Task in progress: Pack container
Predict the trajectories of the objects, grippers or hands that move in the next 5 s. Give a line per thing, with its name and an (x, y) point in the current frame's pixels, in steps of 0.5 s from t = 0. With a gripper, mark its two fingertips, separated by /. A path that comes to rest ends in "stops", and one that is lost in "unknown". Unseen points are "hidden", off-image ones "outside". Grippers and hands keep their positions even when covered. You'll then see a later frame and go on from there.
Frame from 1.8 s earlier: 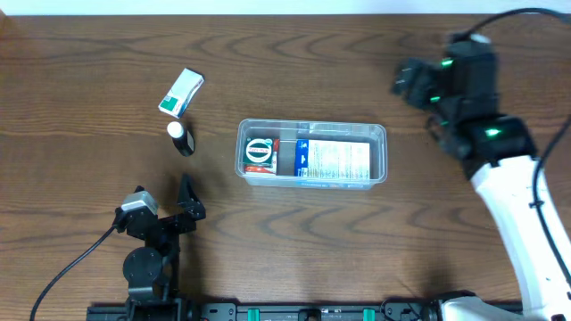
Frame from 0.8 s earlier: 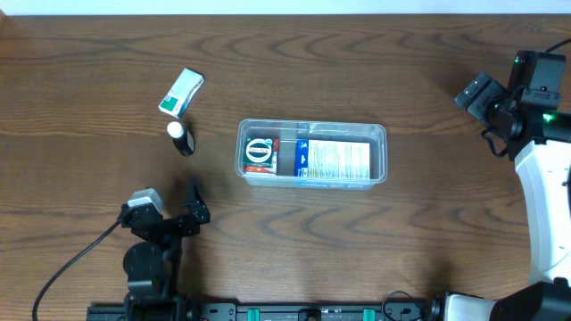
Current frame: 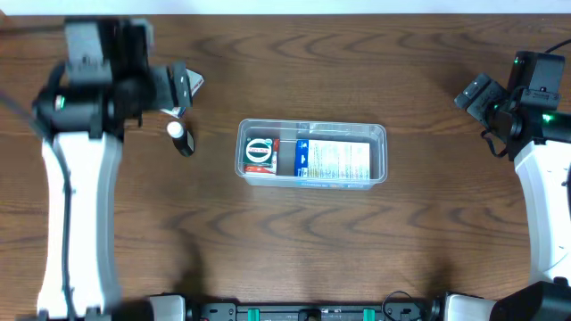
white Panadol box: (181, 92) (181, 92) (181, 92) (181, 92) (181, 92) (181, 93) (181, 94) (204, 91) (232, 88) (260, 85) (288, 107)
robot's left gripper: (139, 70)/(192, 68) (164, 56)/(207, 67) (161, 68)/(199, 80) (159, 73)/(196, 85) (162, 75)/(198, 88) (164, 72)/(195, 84) (165, 72)/(195, 85) (175, 82)/(189, 87) (175, 75)/(188, 80) (238, 57)/(252, 68) (320, 107)/(330, 127)

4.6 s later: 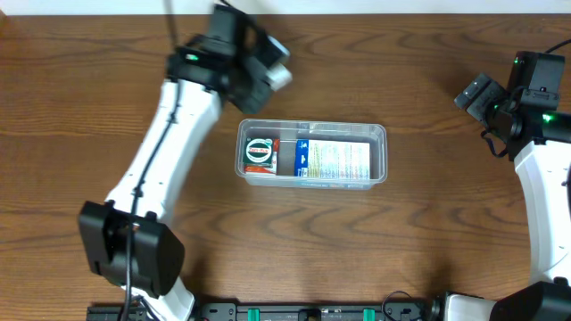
white Panadol box: (266, 85) (293, 112) (321, 140) (348, 168) stops
dark bottle with white cap: hidden hidden hidden (181, 139) (181, 139) (181, 139) (182, 139) (183, 139) (185, 136) (186, 133) (230, 132)
robot's left gripper: (260, 71)/(272, 83) (326, 112)/(336, 133) (338, 128)/(345, 148) (329, 116)/(339, 135) (190, 69)/(231, 78) (149, 107)/(188, 103) (171, 126)/(204, 119) (179, 124)/(199, 120) (184, 122)/(194, 120) (181, 118)/(191, 115) (219, 108)/(231, 107)

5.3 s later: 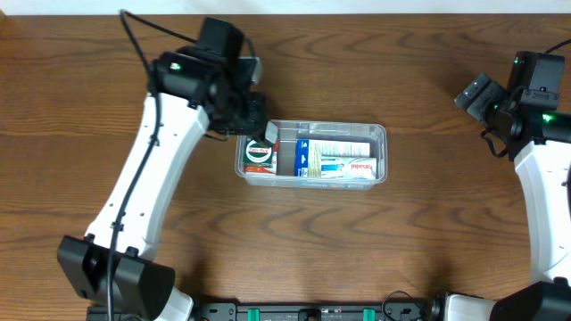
dark bottle with white cap: (263, 131) (280, 138) (286, 143) (285, 147) stops
robot's left gripper: (261, 112)/(272, 113) (288, 115)/(299, 116) (285, 126)/(294, 127) (290, 133)/(299, 134) (287, 131)/(297, 131) (288, 132)/(297, 132) (288, 135)/(298, 135) (289, 134)/(307, 133) (274, 108)/(321, 107) (215, 125)/(272, 128) (109, 163)/(176, 152)

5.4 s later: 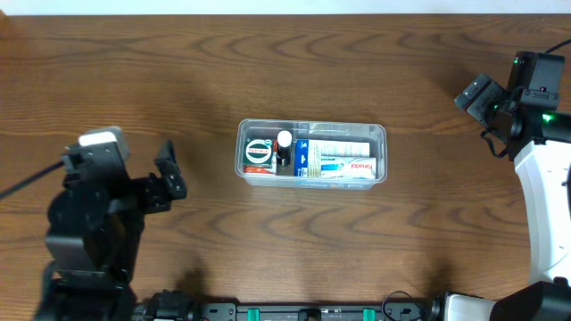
robot's left gripper: (112, 134)/(175, 130) (130, 151)/(187, 151) (141, 167)/(192, 166) (145, 177)/(193, 173) stops
robot's right gripper: (469, 91)/(505, 122) (469, 91)/(505, 122) (469, 91)/(505, 122) (469, 91)/(505, 122) (469, 91)/(505, 122) (469, 91)/(505, 122) (458, 91)/(497, 120) (434, 120)/(476, 143) (428, 165)/(476, 174) (424, 174)/(469, 180) (423, 176)/(470, 179)

